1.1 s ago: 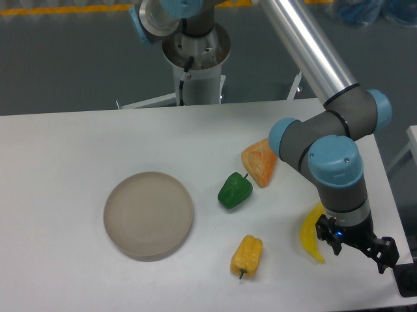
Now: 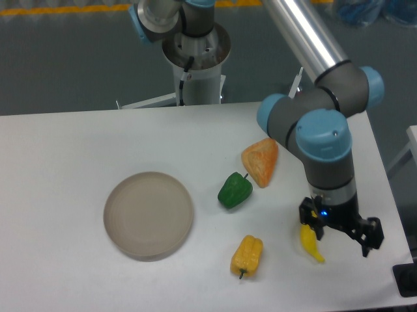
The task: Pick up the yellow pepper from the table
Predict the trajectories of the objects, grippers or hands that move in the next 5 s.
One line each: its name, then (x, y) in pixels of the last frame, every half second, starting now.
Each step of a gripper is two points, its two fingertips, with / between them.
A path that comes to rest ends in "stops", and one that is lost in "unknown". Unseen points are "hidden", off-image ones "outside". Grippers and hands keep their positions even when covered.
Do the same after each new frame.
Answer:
yellow pepper: (247, 256) (247, 256) (247, 256) (247, 256) (247, 256) (247, 256) (248, 258) (266, 257) (288, 241) (311, 223) (332, 207)
gripper: (367, 254)/(325, 237) (323, 247)/(279, 239) (289, 248)/(251, 237) (271, 254)/(235, 241) (270, 257)/(235, 244) (267, 260)/(233, 246) (259, 260)/(241, 253) (269, 262)/(252, 255) (325, 229)/(306, 224) (344, 207)/(325, 202) (344, 209)/(325, 203)

